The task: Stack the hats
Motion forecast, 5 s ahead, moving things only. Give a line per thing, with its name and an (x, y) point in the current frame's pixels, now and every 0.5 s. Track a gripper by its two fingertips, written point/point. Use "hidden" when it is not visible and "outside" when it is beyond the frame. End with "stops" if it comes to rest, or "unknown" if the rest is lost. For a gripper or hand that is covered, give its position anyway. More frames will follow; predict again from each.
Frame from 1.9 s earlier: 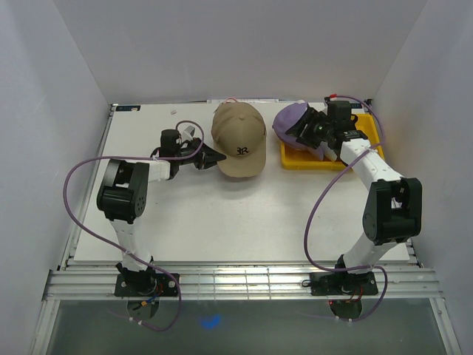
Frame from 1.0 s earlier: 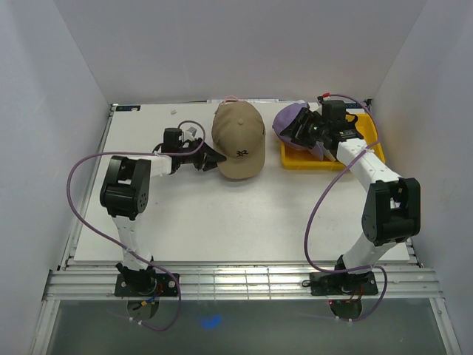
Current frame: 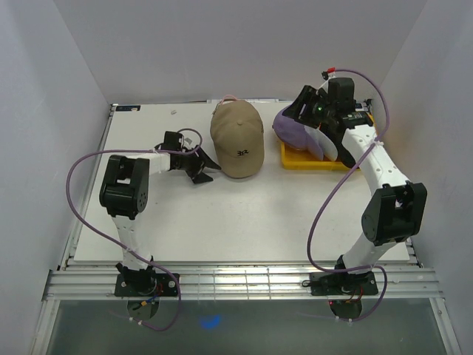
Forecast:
black baseball cap: (342, 139) (342, 139) (342, 139) (344, 139) (349, 134) (333, 102) (296, 71) (254, 66) (232, 64) (229, 67) (232, 73)
robot's left gripper: (212, 179)/(219, 168) (203, 178)/(213, 168) (201, 163)/(211, 154) (200, 165)/(210, 157) (200, 167)/(210, 158) (201, 160)/(211, 151) (209, 131)/(215, 120) (214, 100)/(214, 88) (219, 94)/(216, 84) (215, 89)/(213, 83) (220, 96)/(219, 90)
robot's right gripper: (283, 113)/(294, 119) (324, 104)/(338, 109) (331, 128)/(344, 131) (335, 138)/(342, 139) (345, 138)/(345, 138) (346, 96)/(346, 96) (294, 72)/(294, 72) (262, 62)/(262, 62) (250, 72)/(250, 72) (252, 75)/(252, 75) (252, 81)/(252, 81)

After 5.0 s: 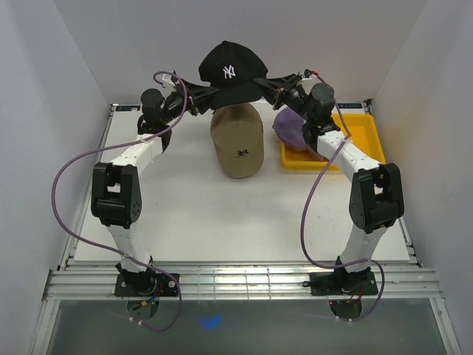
black baseball cap: (233, 74) (235, 90) (236, 99) (236, 103) (237, 103) (238, 101) (238, 109) (239, 116) (241, 120) (241, 125) (240, 130)
robot's left gripper: (221, 96)/(219, 90) (222, 109)/(221, 104) (221, 119)/(221, 115) (222, 123)/(222, 120) (223, 118)/(223, 115) (224, 116)/(224, 114) (224, 127)/(224, 125) (225, 134)/(225, 132) (226, 137)/(226, 135) (224, 142)/(225, 140) (223, 149)/(223, 147)
robot's right gripper: (253, 81)/(253, 81) (254, 98)/(254, 98) (255, 112)/(255, 112) (255, 115)/(255, 116) (255, 110)/(254, 116) (253, 110)/(253, 119) (252, 120)/(254, 128) (252, 126)/(254, 136) (255, 133)/(257, 141) (257, 137)/(257, 139) (256, 147)/(256, 149)

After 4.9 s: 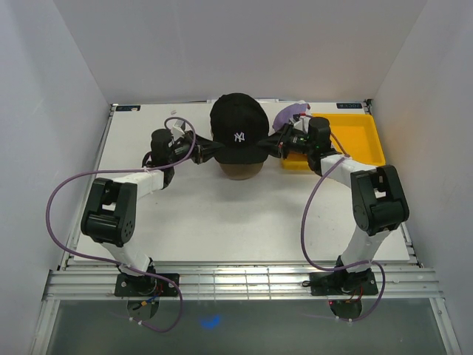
black baseball cap: (239, 128) (240, 135) (241, 138) stops
white baseball cap: (313, 135) (313, 135) (313, 135) (316, 136) (319, 137) (324, 138) stops
purple baseball cap: (296, 129) (296, 129) (296, 129) (299, 129) (303, 129) (306, 131) (307, 135) (308, 141) stops
robot's left gripper: (223, 147)/(223, 145) (224, 154)/(224, 152) (224, 158)/(225, 157) (221, 164)/(223, 156) (221, 167)/(223, 160) (220, 171)/(224, 161) (223, 170)/(226, 163) (223, 172)/(228, 164) (219, 175)/(226, 164) (213, 165)/(220, 154) (212, 156)/(218, 147)
robot's right gripper: (256, 145)/(256, 146) (257, 153)/(257, 154) (257, 155)/(257, 157) (262, 152)/(265, 159) (264, 150)/(267, 157) (265, 149)/(269, 156) (268, 144)/(272, 148) (267, 147)/(271, 150) (267, 142)/(270, 145) (278, 114)/(283, 117) (331, 119)/(343, 121)

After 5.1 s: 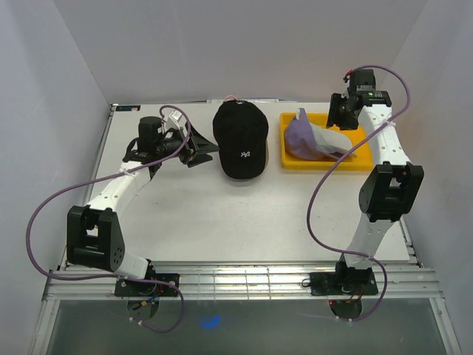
white baseball cap: (326, 141) (327, 141) (330, 137) (338, 133) (332, 111) (300, 95) (266, 87) (256, 87) (250, 89) (244, 91) (239, 93)
robot's left gripper: (212, 157)/(218, 148) (212, 164)/(218, 155) (211, 166)/(218, 156) (211, 167)/(218, 158) (212, 163)/(218, 154) (221, 145)/(225, 138) (227, 122)/(228, 114) (212, 91)/(215, 84) (213, 88)/(218, 78) (215, 89)/(219, 80) (216, 78)/(218, 76)
robot's right gripper: (327, 127)/(339, 129) (316, 140)/(327, 142) (324, 142)/(324, 142) (341, 114)/(341, 114) (343, 96)/(343, 96) (311, 66)/(311, 66) (270, 51)/(270, 51) (263, 54)/(263, 54) (255, 60)/(255, 60) (250, 64)/(250, 64) (248, 68)/(248, 68)

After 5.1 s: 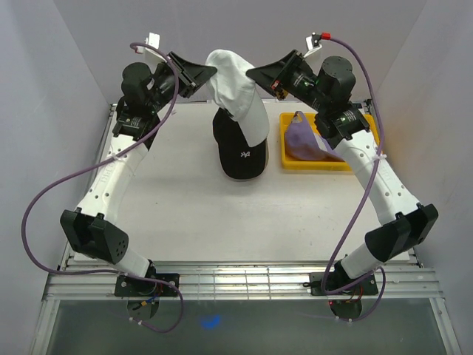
white baseball cap: (237, 94) (233, 111) (236, 121) (236, 119) (237, 118) (238, 117) (240, 116) (240, 120) (239, 119) (241, 118) (233, 100)
robot's left gripper: (214, 71)/(216, 68) (220, 82)/(222, 80) (231, 93)/(233, 91) (233, 94)/(235, 92) (234, 94)/(237, 92) (236, 93)/(238, 91) (236, 89)/(238, 87) (236, 90)/(239, 87) (236, 88)/(239, 86) (236, 85)/(239, 83) (222, 79)/(233, 68)
robot's right gripper: (246, 72)/(246, 72) (243, 95)/(243, 95) (254, 103)/(260, 109) (260, 119)/(270, 130) (258, 134)/(267, 142) (254, 135)/(263, 140) (252, 137)/(261, 142) (248, 138)/(253, 141) (247, 142)/(249, 144) (247, 145)/(248, 146) (239, 120)/(239, 120)

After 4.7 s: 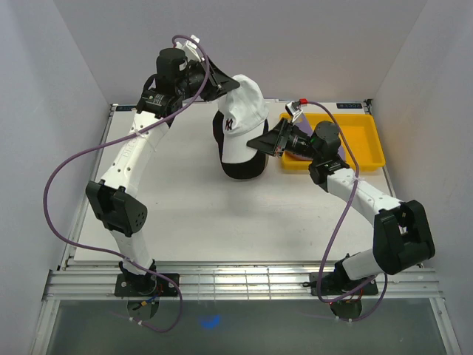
white baseball cap: (242, 118) (228, 86) (230, 68) (229, 68) (233, 68) (239, 69) (245, 71) (246, 78) (245, 88) (244, 90) (245, 86)
robot's left gripper: (236, 86)/(239, 83) (201, 76)/(212, 64) (186, 85)/(190, 69) (199, 90)/(198, 73) (209, 85)/(208, 78) (225, 85)/(225, 82) (229, 88)/(229, 86) (230, 80)/(230, 78) (231, 104)/(231, 102) (231, 103)/(231, 102) (233, 98)/(233, 97)
robot's right gripper: (247, 143)/(247, 143) (236, 91)/(236, 91) (241, 76)/(241, 76) (241, 75)/(241, 75) (245, 77)/(245, 77) (261, 84)/(261, 84) (262, 87)/(262, 87) (264, 79)/(264, 79) (262, 103)/(262, 103) (263, 103)/(263, 103) (264, 96)/(264, 96)

